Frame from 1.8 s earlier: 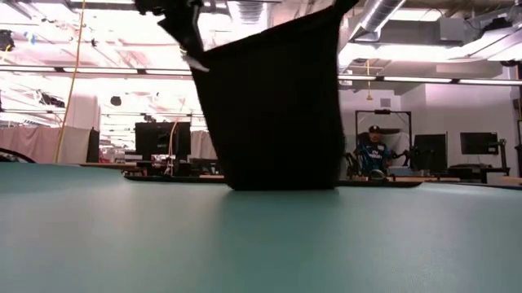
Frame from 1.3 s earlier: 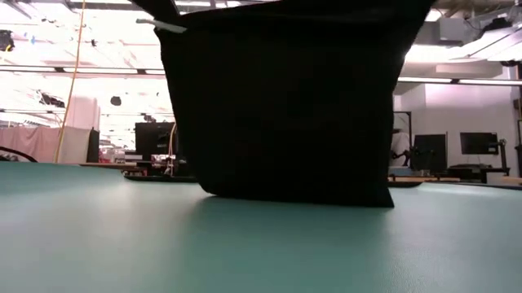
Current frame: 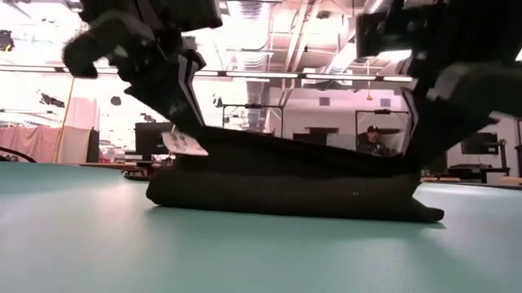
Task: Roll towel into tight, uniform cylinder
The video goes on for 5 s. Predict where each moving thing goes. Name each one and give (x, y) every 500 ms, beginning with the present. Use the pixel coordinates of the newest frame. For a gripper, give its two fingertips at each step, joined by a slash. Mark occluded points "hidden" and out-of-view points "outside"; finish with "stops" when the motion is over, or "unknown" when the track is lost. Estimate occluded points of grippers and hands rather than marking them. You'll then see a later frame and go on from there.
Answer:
black towel with white tag: (290, 181) (297, 194) (302, 199) (303, 200) (303, 202) (301, 202) (296, 202) stops
robot's left gripper: (194, 142)/(194, 142) (189, 180)/(189, 180) (178, 170)/(171, 173) (226, 126)/(223, 127) (213, 182)/(213, 182) (211, 185)/(211, 185) (211, 181)/(211, 181) (219, 171)/(219, 171) (246, 70)/(246, 70) (198, 44)/(198, 44) (179, 109)/(179, 109)
robot's right gripper: (412, 187)/(412, 187) (413, 214)/(413, 214) (416, 228)/(416, 227) (412, 227)/(412, 227) (409, 228)/(409, 226) (397, 190)/(390, 177) (503, 137)/(460, 115) (458, 63)/(438, 52) (456, 41)/(443, 44) (413, 60)/(388, 67) (357, 194)/(352, 186)

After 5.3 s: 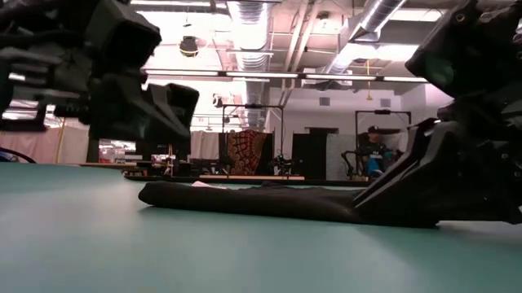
black towel with white tag: (294, 203) (297, 204) (307, 206) (307, 206) (308, 206) (308, 206) (299, 203) (292, 202) (295, 203) (312, 201) (330, 192)
robot's left gripper: (183, 136)/(183, 136) (203, 202)/(203, 202) (192, 227)/(192, 227) (189, 230)/(189, 230) (188, 230)/(188, 230) (189, 231)/(189, 231) (188, 231)/(188, 231) (183, 181)/(183, 181) (206, 208)/(206, 208) (169, 239)/(169, 239) (204, 150)/(204, 150)
robot's right gripper: (358, 236)/(355, 225) (376, 247)/(370, 235) (402, 126)/(383, 124) (435, 198)/(383, 164) (453, 257)/(399, 212) outside/(403, 260) outside/(404, 290) outside outside (457, 238)/(457, 239) (474, 195)/(473, 196)

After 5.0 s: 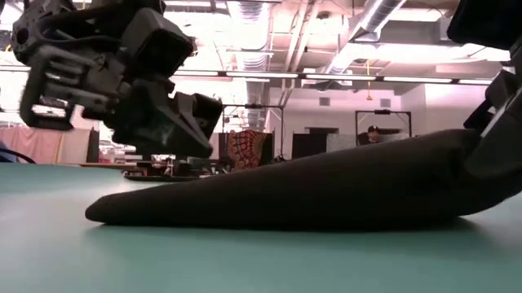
black towel with white tag: (330, 192) (330, 191) (329, 186) (326, 180) (325, 177) (325, 177) (326, 176) (328, 176) (326, 175) (333, 184) (349, 185)
robot's left gripper: (204, 150)/(204, 150) (208, 200)/(208, 200) (193, 236)/(193, 236) (188, 240)/(188, 240) (170, 143)/(170, 143) (164, 133)/(164, 133) (220, 147)/(220, 147) (228, 120)/(228, 120) (216, 103)/(216, 103) (229, 142)/(229, 142) (227, 197)/(227, 197)
robot's right gripper: (474, 195)/(473, 196) (479, 200)/(478, 200) (418, 172)/(419, 173) (456, 226)/(457, 227) (456, 238)/(456, 238) (451, 238)/(452, 238) (456, 239)/(456, 240) (456, 240)/(457, 241) (455, 240)/(456, 240) stops

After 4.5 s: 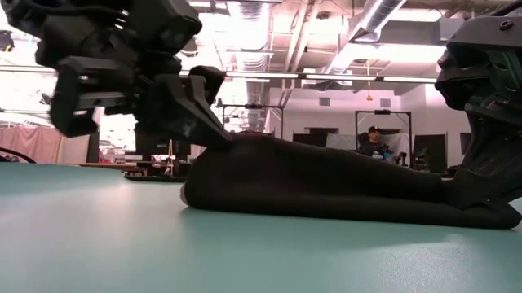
black towel with white tag: (333, 184) (349, 185) (365, 186) (382, 186) (383, 186) (383, 186) (362, 204) stops
robot's left gripper: (229, 142)/(229, 142) (227, 197)/(227, 197) (230, 196)/(230, 196) (231, 194)/(231, 194) (231, 193)/(231, 193) (231, 194)/(231, 194) (232, 182)/(232, 182) (251, 145)/(251, 145) (247, 204)/(247, 204) (237, 216)/(237, 216) (227, 229)/(227, 229)
robot's right gripper: (454, 239)/(455, 239) (454, 237)/(455, 238) (468, 192)/(469, 193) (483, 151)/(479, 154) (413, 110)/(412, 111) (417, 140)/(416, 140) (447, 214)/(447, 214) (457, 227)/(456, 226) (450, 214)/(450, 213) (476, 90)/(439, 97) (480, 242)/(428, 197)

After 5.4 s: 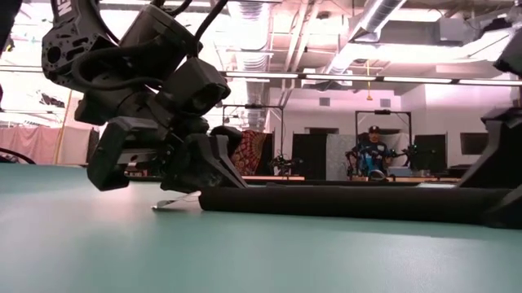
black towel with white tag: (360, 204) (359, 200) (347, 195) (350, 193) (349, 192) (334, 189) (319, 187) (307, 184) stops
robot's left gripper: (228, 230)/(228, 230) (227, 230)/(227, 230) (242, 152)/(242, 152) (250, 223)/(250, 223) (225, 246)/(225, 246) (206, 250)/(206, 250) (191, 144)/(191, 144) (142, 130)/(142, 130) (194, 192)/(194, 192) (224, 171)/(224, 171) (235, 144)/(235, 144)
robot's right gripper: (508, 285)/(463, 240) (468, 279)/(450, 257) (452, 264)/(450, 261) (460, 262)/(459, 260) (454, 205)/(454, 205) (418, 221)/(419, 222) (420, 254)/(422, 255) stops

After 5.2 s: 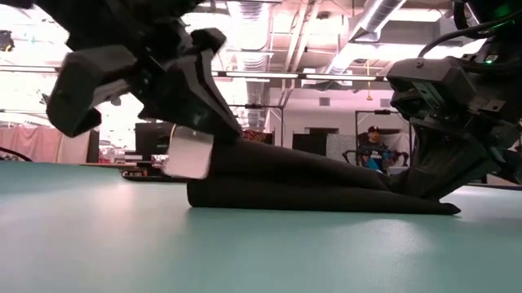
black towel with white tag: (308, 181) (310, 187) (315, 189) (321, 187) (327, 190) (325, 191) (323, 192) (318, 191) (319, 191) (320, 191) (316, 192)
robot's left gripper: (242, 130)/(242, 130) (236, 157)/(236, 157) (242, 166)/(242, 166) (255, 171)/(255, 171) (255, 192)/(255, 192) (252, 193)/(252, 193) (253, 191)/(253, 191) (262, 106)/(262, 106) (251, 168)/(251, 168) (252, 179)/(252, 179) (246, 191)/(246, 191)
robot's right gripper: (418, 252)/(420, 252) (418, 252)/(420, 252) (414, 249)/(416, 250) (401, 203)/(406, 204) (398, 185)/(406, 187) (399, 142)/(401, 140) (371, 174)/(373, 173) (379, 200)/(381, 198) (378, 198)/(379, 195) (385, 147)/(374, 142) (398, 225)/(375, 196)

